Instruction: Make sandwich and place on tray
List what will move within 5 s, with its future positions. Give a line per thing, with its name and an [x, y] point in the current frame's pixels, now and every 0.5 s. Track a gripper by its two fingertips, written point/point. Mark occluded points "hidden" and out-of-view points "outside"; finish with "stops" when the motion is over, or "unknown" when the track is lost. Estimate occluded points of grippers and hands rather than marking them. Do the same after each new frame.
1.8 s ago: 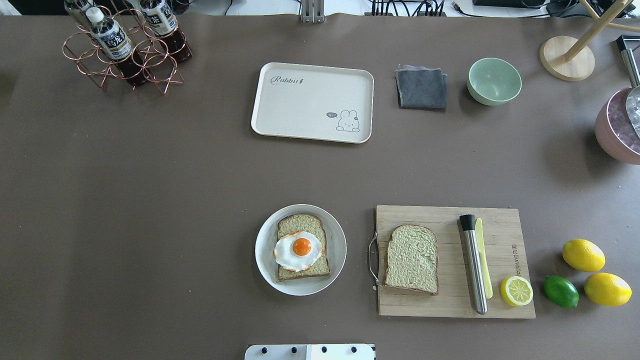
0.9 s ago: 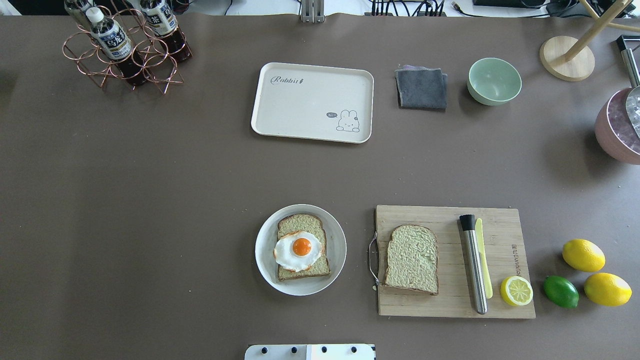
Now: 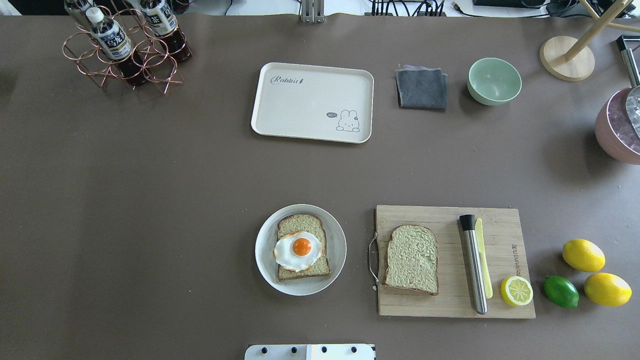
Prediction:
robot's left gripper: outside outside outside outside outside/[1, 112] [47, 123]/[81, 124] [67, 126]/[101, 126] [73, 123]/[106, 124] stops
robot's right gripper: outside outside outside [560, 118]/[593, 113] [459, 147]/[495, 149] [414, 204]/[451, 209] [412, 247]/[448, 253] [414, 263]/[445, 270] [419, 269]/[445, 275] [419, 277]/[445, 283] [419, 282]/[440, 287]

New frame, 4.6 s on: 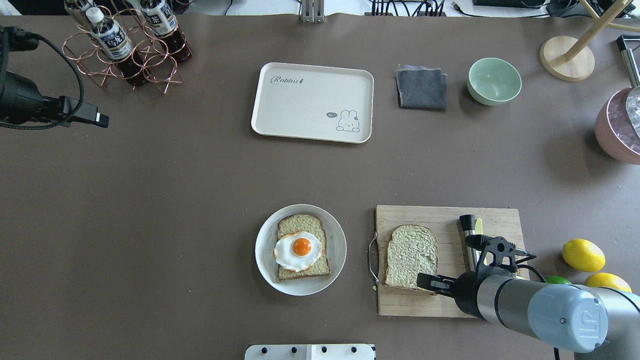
plain bread slice: [411, 259] [410, 258] [408, 258] [406, 255] [397, 246] [346, 231] [315, 228] [304, 234] [301, 239] [301, 243] [300, 245]
robot's right gripper: [419, 279]/[444, 284] [419, 282]/[440, 287] [418, 284]/[439, 289] [426, 285]/[428, 286] [423, 273]/[425, 273] [378, 252]/[379, 252] [335, 246]/[336, 246] [325, 253]/[327, 253] [325, 260]/[326, 260] [323, 267]/[324, 267] [322, 267]/[325, 267]

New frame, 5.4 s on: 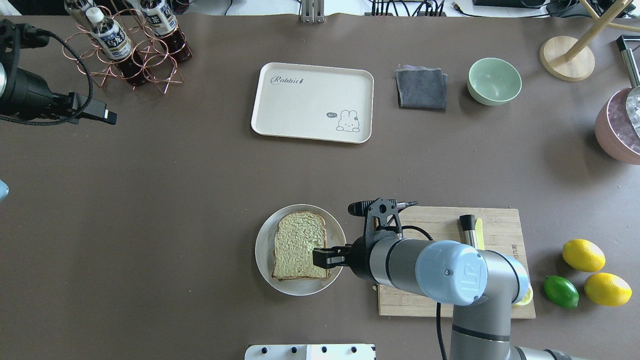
plain bread slice: [300, 245] [300, 245] [300, 245] [300, 245] [300, 245] [300, 245] [300, 245] [300, 245] [304, 235] [308, 223] [311, 195]
round white plate: [301, 250] [301, 250] [301, 250] [301, 250] [301, 250] [301, 250] [301, 250] [301, 250] [305, 240] [309, 228] [311, 199]
bread slice with egg: [302, 247] [302, 247] [302, 247] [302, 247] [302, 247] [302, 247] [302, 247] [302, 247] [306, 237] [310, 226] [312, 198]
robot's left gripper: [83, 119]/[117, 120] [93, 122]/[126, 122] [129, 141]/[163, 139] [176, 169]/[211, 165] [206, 205]/[241, 201] [230, 242]/[262, 240] [246, 249]/[263, 248] [256, 248]/[268, 247] [261, 247]/[265, 247] [267, 238]/[269, 238] [270, 200]/[272, 200]
robot's right gripper: [318, 254]/[342, 250] [362, 195]/[398, 192] [461, 138]/[499, 130] [590, 106]/[630, 92] outside outside outside outside stops

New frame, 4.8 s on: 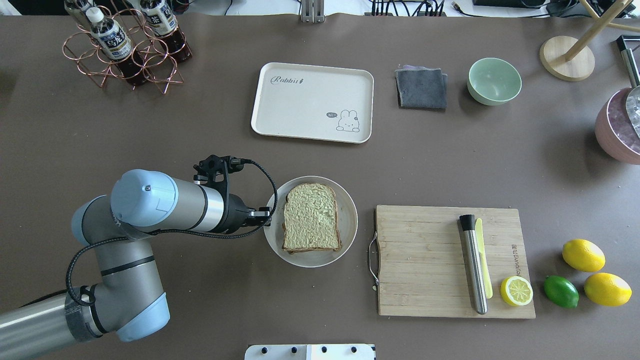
plain bread slice: [311, 217] [311, 169] [312, 120] [314, 85] [321, 82] [325, 91] stops
round white plate: [311, 221] [311, 173] [310, 124] [311, 89] [316, 86] [320, 96] stops
bread slice with egg: [312, 220] [312, 172] [312, 125] [314, 90] [319, 86] [322, 96] stops
robot's left gripper: [269, 220]/[270, 220] [273, 172]/[274, 171] [273, 115]/[274, 115] [273, 92]/[274, 92] [282, 92]/[283, 91] [286, 97]/[290, 96] [257, 94]/[286, 86] [201, 118]/[237, 107] [93, 129]/[134, 124] outside outside

